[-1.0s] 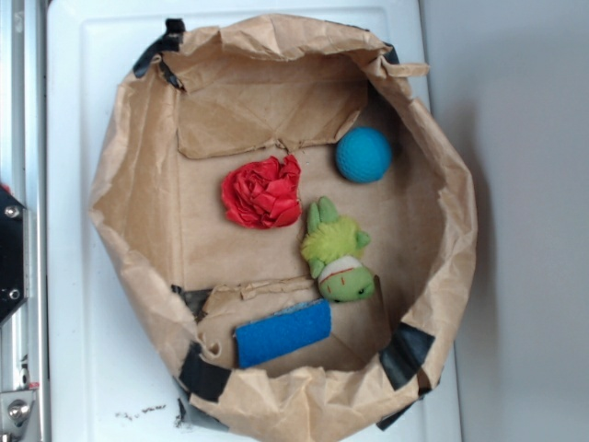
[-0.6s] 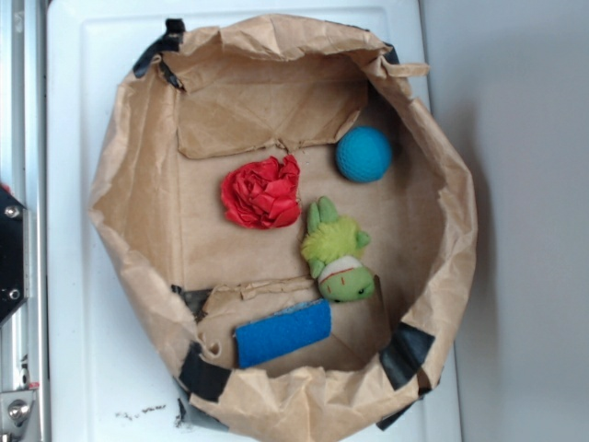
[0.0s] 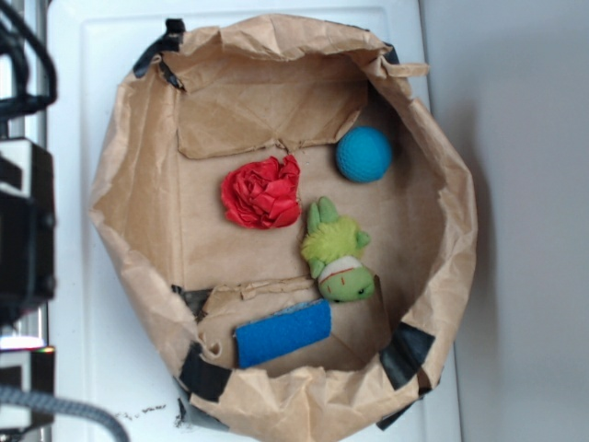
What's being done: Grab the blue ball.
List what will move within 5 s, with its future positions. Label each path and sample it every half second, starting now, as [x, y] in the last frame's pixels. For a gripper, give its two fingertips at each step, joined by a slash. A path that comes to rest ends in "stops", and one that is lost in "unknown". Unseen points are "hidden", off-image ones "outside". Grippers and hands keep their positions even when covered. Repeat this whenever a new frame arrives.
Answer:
robot's right gripper: [43, 231]/[43, 389] [45, 231]/[45, 389] [94, 231]/[94, 376] [280, 207]/[294, 312] [315, 188]/[334, 283] [316, 185]/[335, 280] [346, 149]/[372, 232] [356, 141]/[384, 217] [369, 166]/[391, 216] [368, 182]/[383, 219] [319, 167]/[330, 208]

